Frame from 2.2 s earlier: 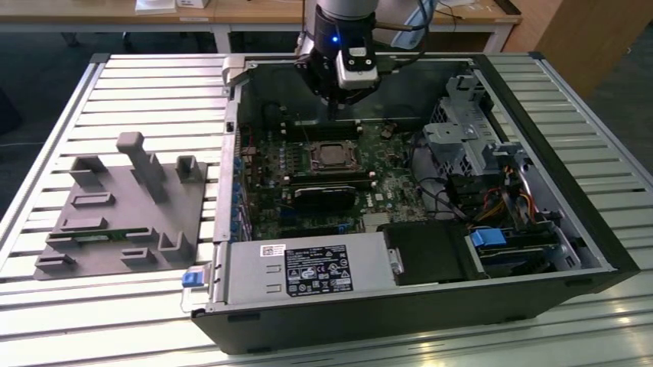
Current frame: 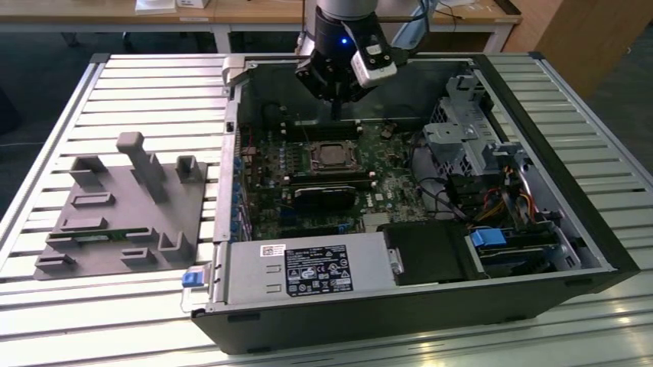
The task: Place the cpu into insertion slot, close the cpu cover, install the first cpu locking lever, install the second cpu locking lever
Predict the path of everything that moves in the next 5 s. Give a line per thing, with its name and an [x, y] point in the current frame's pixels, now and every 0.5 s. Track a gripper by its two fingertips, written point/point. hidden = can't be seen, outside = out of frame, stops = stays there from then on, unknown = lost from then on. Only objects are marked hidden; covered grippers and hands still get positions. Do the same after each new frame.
gripper: [335, 124]/[334, 124] [335, 124]/[334, 124] [334, 124]/[333, 124] [326, 125]/[325, 125] [320, 126]/[319, 127] [317, 128]/[317, 128] [313, 129]/[312, 129] [308, 130]/[307, 130] [303, 132]/[302, 132] [299, 134]/[298, 134] [297, 135]/[296, 135]

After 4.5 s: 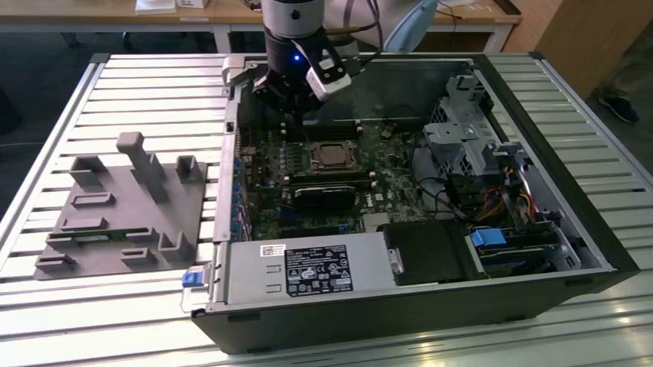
gripper: [299, 134]/[298, 134] [297, 135]/[296, 135] [296, 135]/[295, 135] [295, 134]/[295, 134] [295, 131]/[294, 131] [295, 130]/[294, 130] [296, 130]/[295, 130] [300, 130]/[299, 130] [306, 130]/[305, 130] [310, 130]/[309, 130] [313, 130]/[312, 130]

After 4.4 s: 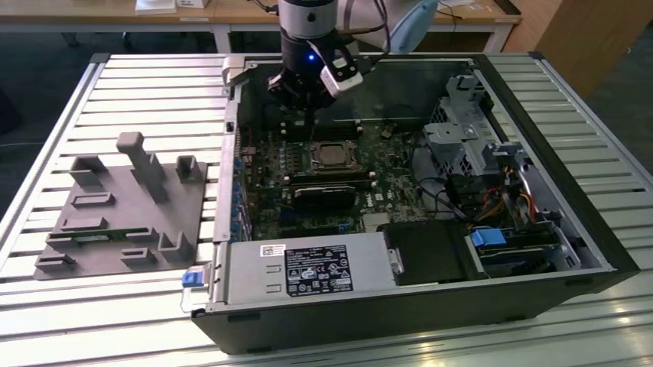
metal cpu locking lever: [313, 131] [317, 132] [321, 133] [324, 134] stops
gripper: [309, 130]/[309, 130] [312, 130]/[311, 130] [314, 129]/[314, 129] [318, 131]/[317, 131] [321, 133]/[321, 133] [324, 134]/[324, 134] [327, 135]/[326, 135] [329, 135]/[328, 135] stops

